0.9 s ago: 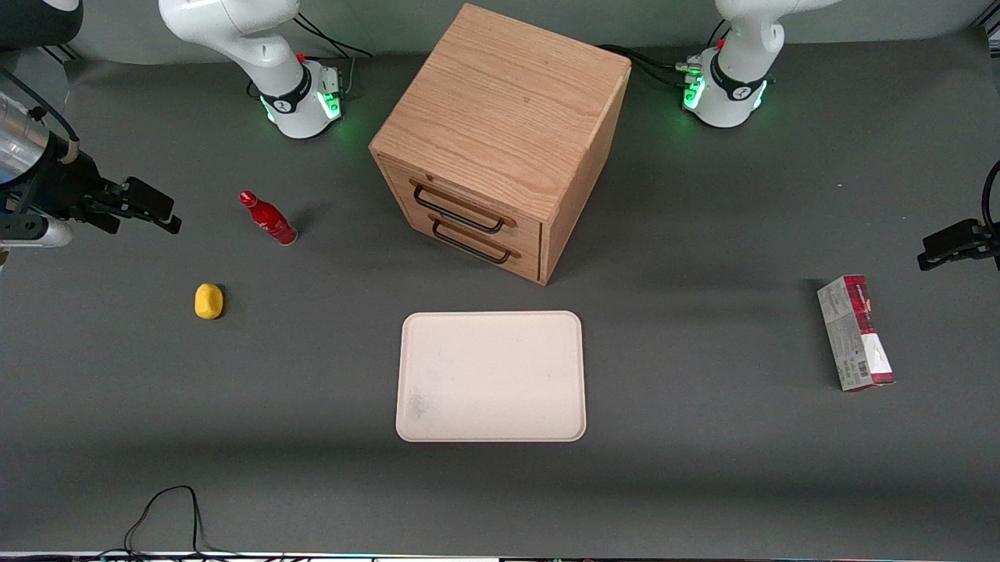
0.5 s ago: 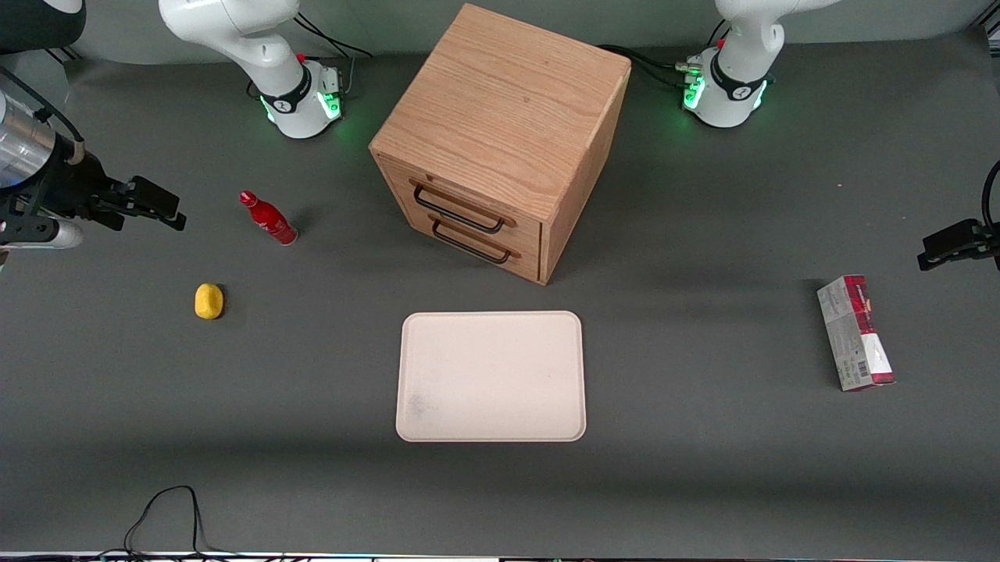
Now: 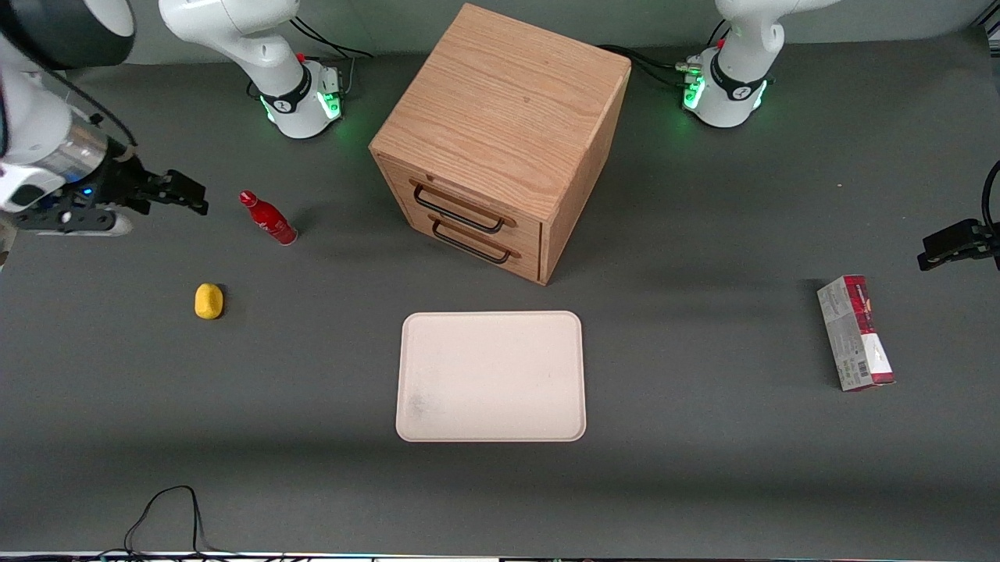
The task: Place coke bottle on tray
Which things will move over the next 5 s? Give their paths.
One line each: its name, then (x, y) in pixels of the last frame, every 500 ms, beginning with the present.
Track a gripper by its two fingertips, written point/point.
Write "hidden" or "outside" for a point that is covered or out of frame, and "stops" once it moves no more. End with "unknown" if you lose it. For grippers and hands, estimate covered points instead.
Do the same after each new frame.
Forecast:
red coke bottle: (270, 219) (270, 219) (270, 219) (270, 219) (270, 219) (268, 221) (239, 226) (240, 248) (336, 316) (373, 356) (407, 395)
gripper: (153, 209)/(206, 209) (223, 197)/(266, 195) (235, 201)/(277, 198) (231, 205)/(271, 203) (243, 207)/(272, 205) (250, 208)/(264, 208) (215, 211)/(232, 210) (209, 231)/(230, 228) (301, 300)/(322, 293) (389, 381)/(406, 374) (397, 399)/(414, 392)

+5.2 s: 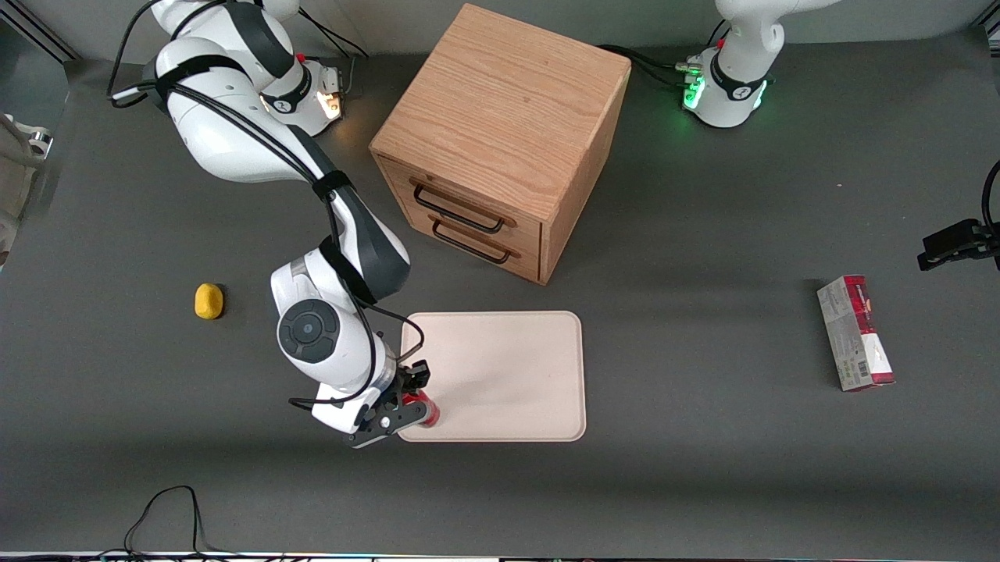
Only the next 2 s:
gripper: (396, 399)/(414, 392) (385, 406)/(425, 390) (332, 402)/(384, 387) (160, 301)/(214, 298) (118, 228)/(176, 226)

